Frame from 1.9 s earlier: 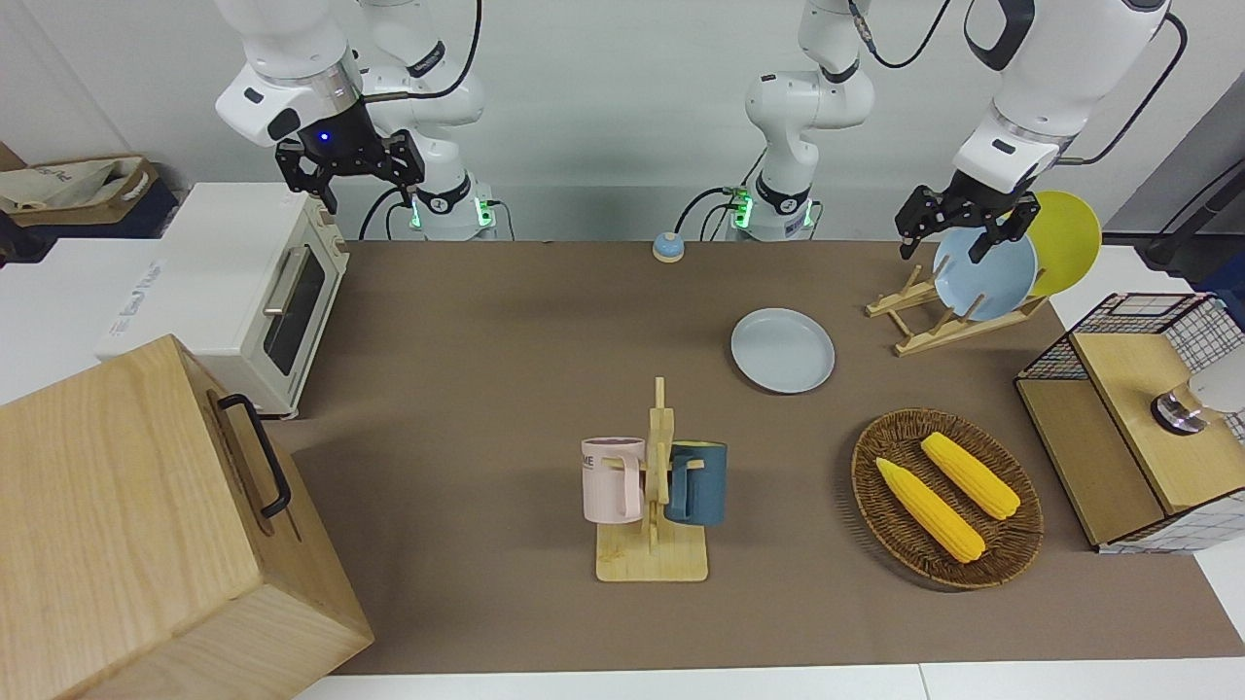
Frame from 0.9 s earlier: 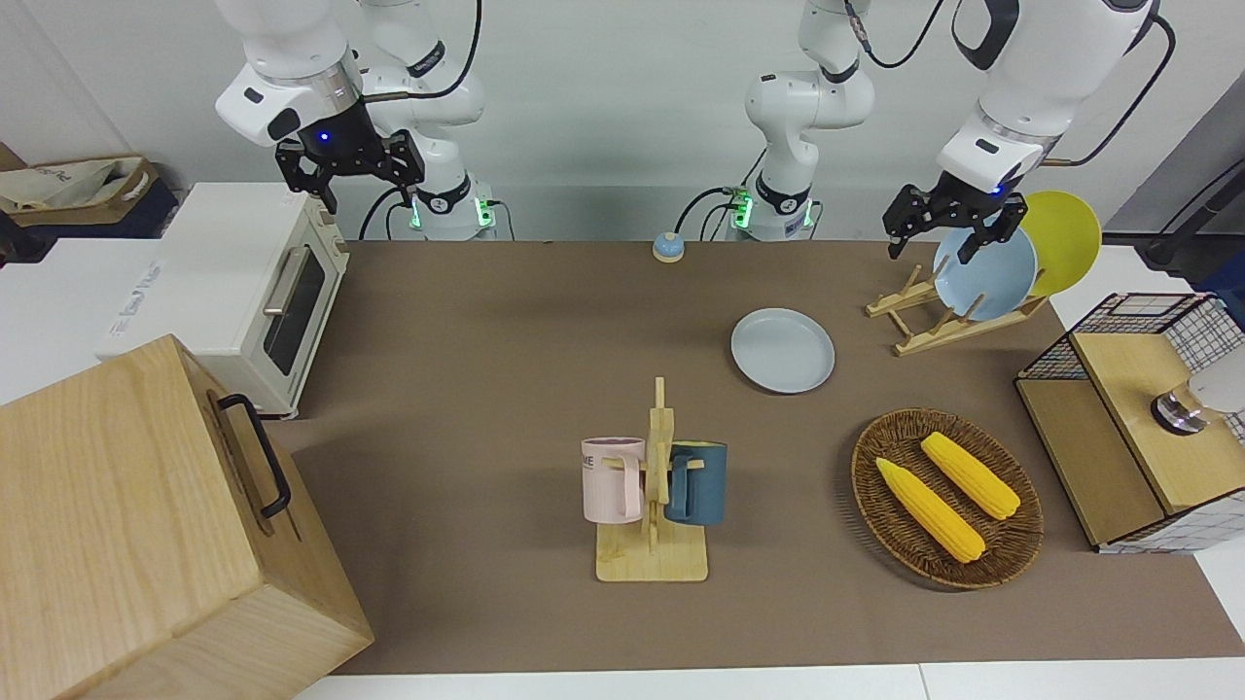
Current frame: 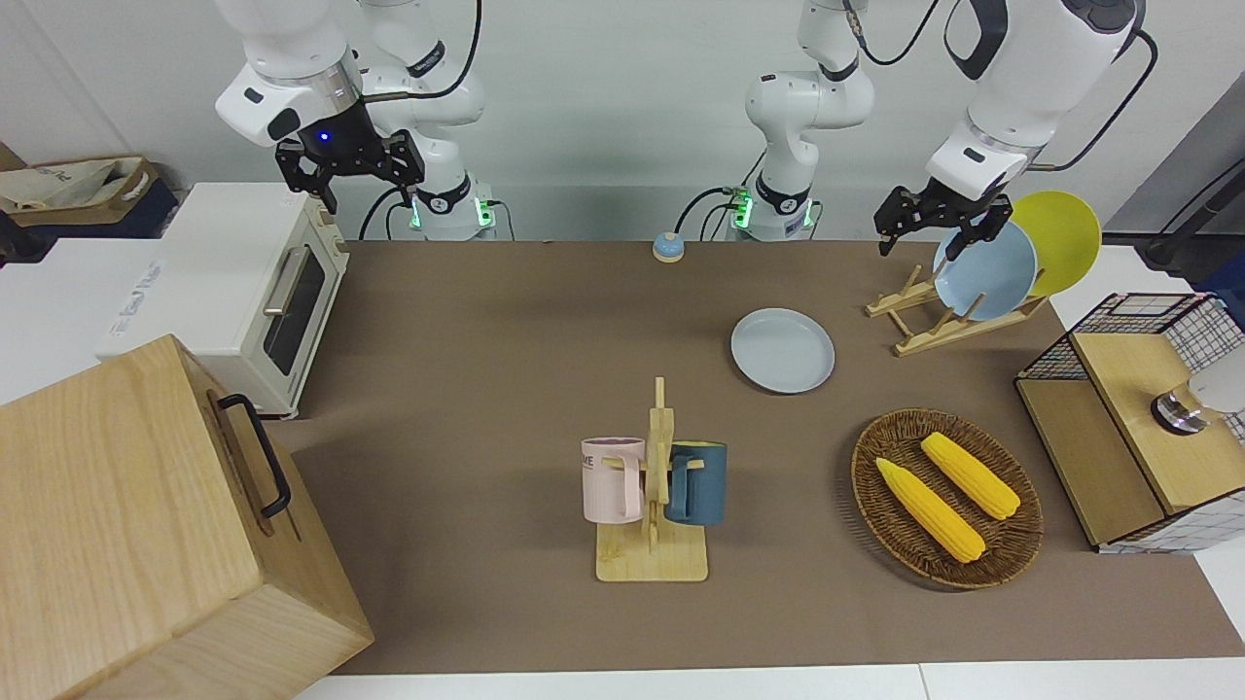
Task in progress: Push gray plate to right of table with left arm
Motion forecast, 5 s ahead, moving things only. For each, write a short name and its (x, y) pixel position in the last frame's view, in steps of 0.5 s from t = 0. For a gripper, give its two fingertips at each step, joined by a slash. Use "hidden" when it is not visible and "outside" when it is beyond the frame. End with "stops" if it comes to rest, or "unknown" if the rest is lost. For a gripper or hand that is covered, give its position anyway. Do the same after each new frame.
robot's left gripper: (883, 252)/(944, 255) (871, 268)/(929, 271) (858, 283)/(914, 285) (842, 301)/(895, 302) (830, 314)/(879, 314) (817, 323)/(865, 322) (803, 331)/(849, 330) (796, 338)/(840, 338) (809, 342)/(827, 342) (817, 343)/(820, 343) (799, 342)/(800, 342)

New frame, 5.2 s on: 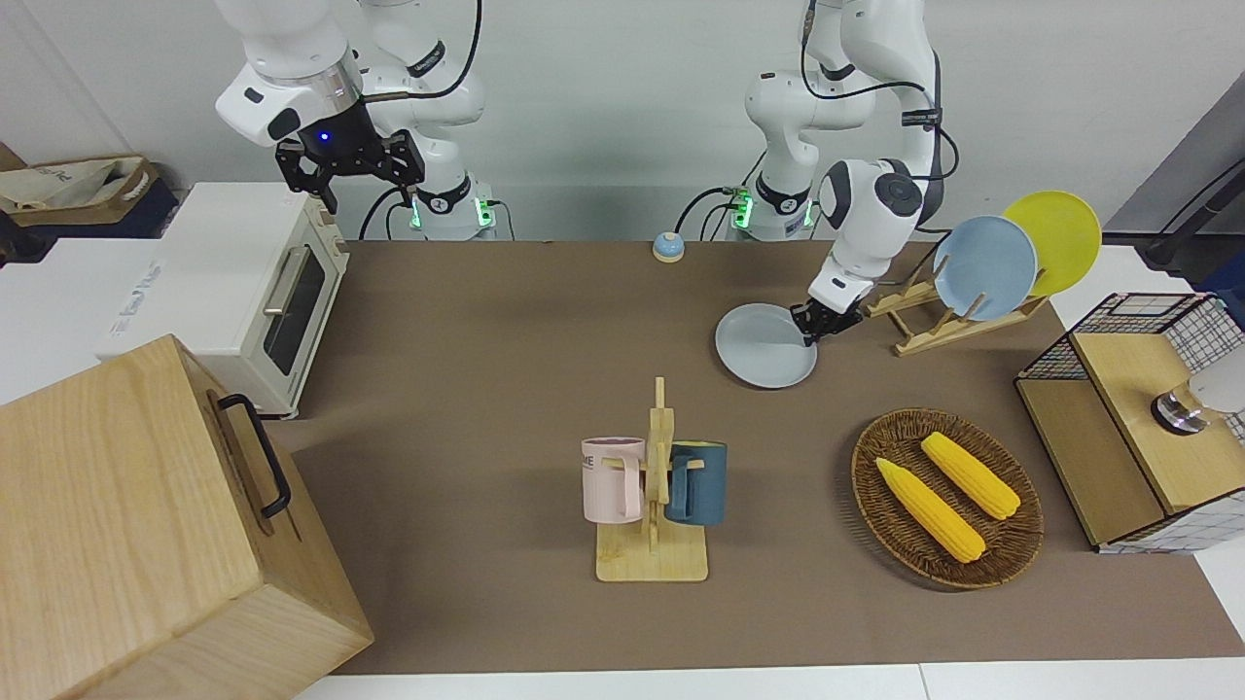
gray plate: (766, 346) (691, 340) (651, 340) (590, 340) (532, 342) (523, 343) stops
robot's left gripper: (779, 341)/(779, 341) (725, 338)/(725, 338) (666, 335)/(667, 335) (611, 332)/(611, 332) (573, 336)/(574, 336) (560, 339)/(563, 338) (562, 339)/(601, 333) (600, 318)/(650, 314) (669, 305)/(722, 302) (751, 289)/(807, 288) (835, 266)/(895, 269)

